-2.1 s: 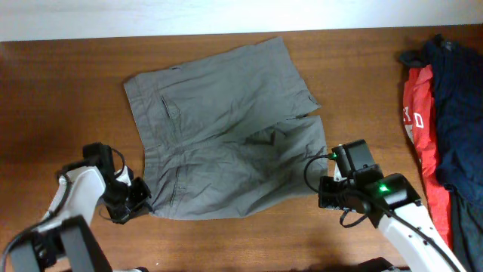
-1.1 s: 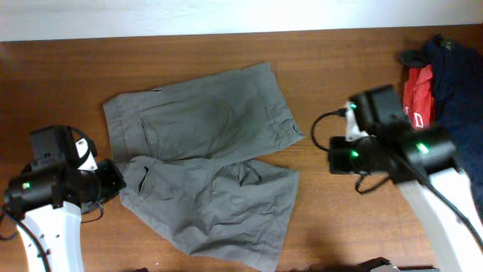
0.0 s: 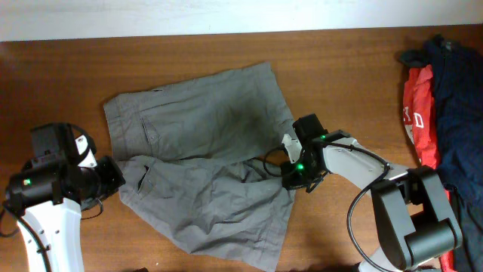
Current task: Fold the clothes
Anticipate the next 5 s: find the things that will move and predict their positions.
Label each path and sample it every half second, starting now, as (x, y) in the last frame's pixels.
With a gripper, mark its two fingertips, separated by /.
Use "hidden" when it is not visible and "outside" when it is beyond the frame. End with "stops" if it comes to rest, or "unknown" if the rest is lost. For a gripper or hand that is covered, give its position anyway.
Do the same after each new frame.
grey shorts: (210, 165) (215, 149) (216, 149) (217, 149) (217, 149) (216, 146) (214, 143) (213, 142) (211, 151) (210, 157) (210, 157)
robot's right gripper: (285, 185)/(285, 185) (298, 151)/(302, 151) (309, 154)/(327, 154) (297, 202)/(316, 205) (280, 230)/(300, 231) (282, 242)/(283, 242) (295, 225)/(295, 225) (301, 162)/(301, 162) (306, 182)/(312, 182) (296, 216)/(313, 212) (272, 242)/(293, 233)

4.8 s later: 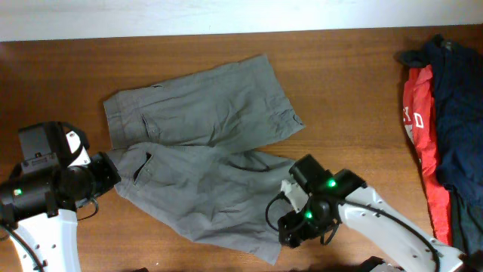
grey shorts: (210, 157) (210, 157) (209, 158) (209, 159) (216, 157) (223, 155) stops
robot's left gripper: (110, 176)/(110, 176) (110, 177)/(110, 177) (110, 176)/(110, 176) (104, 177)/(115, 170) (98, 178)/(119, 165) (98, 174)/(121, 160) (105, 189)/(129, 173) (142, 228)/(164, 209) (151, 242)/(162, 230) (158, 243)/(161, 239) (160, 241)/(160, 241)
robot's right gripper: (281, 243)/(302, 233) (260, 243)/(277, 238) (282, 249)/(282, 249) (293, 206)/(293, 206) (285, 181)/(285, 181) (310, 139)/(322, 140) (323, 144)/(340, 146) (323, 182)/(344, 187) (318, 205)/(339, 210) (317, 205)/(338, 210) (314, 217)/(334, 225)

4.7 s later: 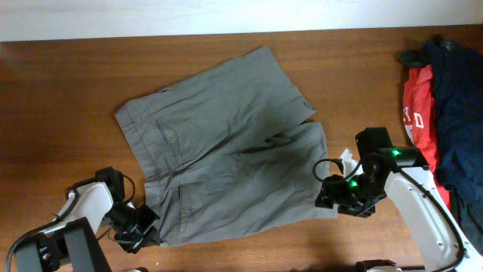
grey shorts: (226, 155) (225, 154) (224, 154) (223, 153) (223, 152) (221, 137) (220, 122) (220, 114) (218, 107) stops
robot's left gripper: (159, 242)/(160, 241) (159, 242)/(162, 239) (158, 244)/(167, 233) (155, 250)/(170, 234) (160, 244)/(162, 242) (161, 235)/(161, 235) (134, 190)/(134, 190) (123, 140)/(123, 140) (124, 108)/(124, 108) (114, 107)/(132, 95) (106, 127)/(130, 112)
robot's right gripper: (317, 204)/(338, 210) (311, 217)/(328, 225) (319, 212)/(320, 213) (319, 209)/(319, 210) (316, 196)/(316, 197) (317, 195)/(317, 195) (327, 151)/(327, 151) (298, 87)/(298, 87) (287, 66)/(287, 66) (277, 61)/(290, 62) (300, 85)/(316, 91)

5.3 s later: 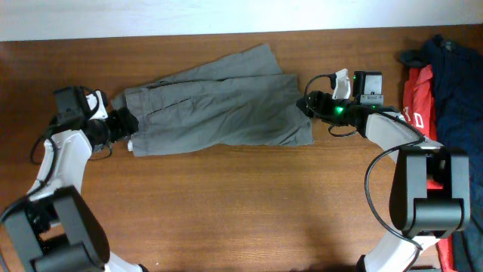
grey shorts: (221, 106) (221, 106) (221, 106) (216, 107) (201, 111) (201, 111) (201, 111) (201, 111) (217, 117) (233, 124) (237, 125)
robot's left gripper: (111, 134)/(136, 120) (113, 102)/(131, 96) (137, 101)/(137, 101) (124, 104)/(124, 104) (107, 121)/(107, 121) (107, 123)/(110, 122) (101, 126)/(121, 116) (120, 128)/(139, 120) (122, 129)/(141, 120) (119, 126)/(143, 118) (123, 110)/(147, 110)
robot's right gripper: (298, 103)/(315, 109) (298, 106)/(315, 112) (297, 109)/(315, 115) (298, 109)/(315, 115) (297, 108)/(315, 114) (285, 103)/(303, 102) (283, 103)/(302, 103) (252, 102)/(253, 102) (276, 126)/(276, 126) (292, 135)/(295, 135) (300, 107)/(320, 108)

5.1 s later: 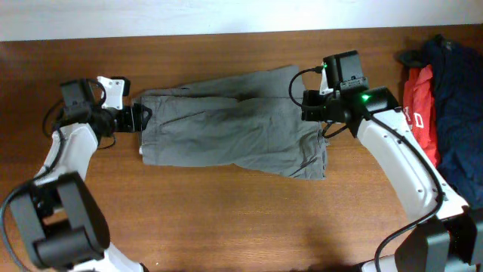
robot's left gripper: (128, 111)/(150, 111) (142, 97)/(159, 98) (149, 99)/(153, 99) (148, 89)/(148, 89) stops
robot's right gripper: (302, 107)/(322, 108) (301, 106)/(321, 107) (301, 105)/(320, 106) (314, 92)/(334, 94) (301, 100)/(321, 103) (301, 106)/(318, 109) (302, 106)/(319, 109) (306, 108)/(314, 109) (304, 106)/(321, 109) (308, 106)/(323, 108) (306, 110)/(312, 111)

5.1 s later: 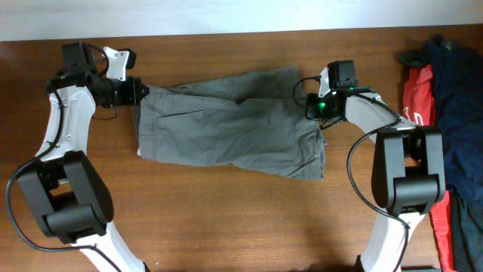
grey shorts: (234, 125) (238, 125) (229, 109) (233, 104) (237, 103) (241, 103) (241, 104) (239, 103) (244, 93) stops
robot's left gripper: (148, 90)/(148, 90) (148, 92)/(148, 92) (125, 84)/(125, 84) (114, 76)/(116, 76) (127, 83)/(140, 83) (126, 88)/(146, 87) (152, 94)/(154, 94) (144, 87)/(144, 87) (157, 66)/(157, 66) (146, 85)/(163, 83) (144, 79)/(152, 78)
robot's right gripper: (307, 111)/(309, 111) (314, 92)/(314, 92) (311, 67)/(311, 67) (307, 60)/(307, 60) (299, 69)/(299, 69) (315, 68)/(315, 68) (313, 71)/(313, 71) (316, 70)/(316, 70) (320, 61)/(321, 61) (319, 66)/(336, 72) (334, 83)/(339, 85)

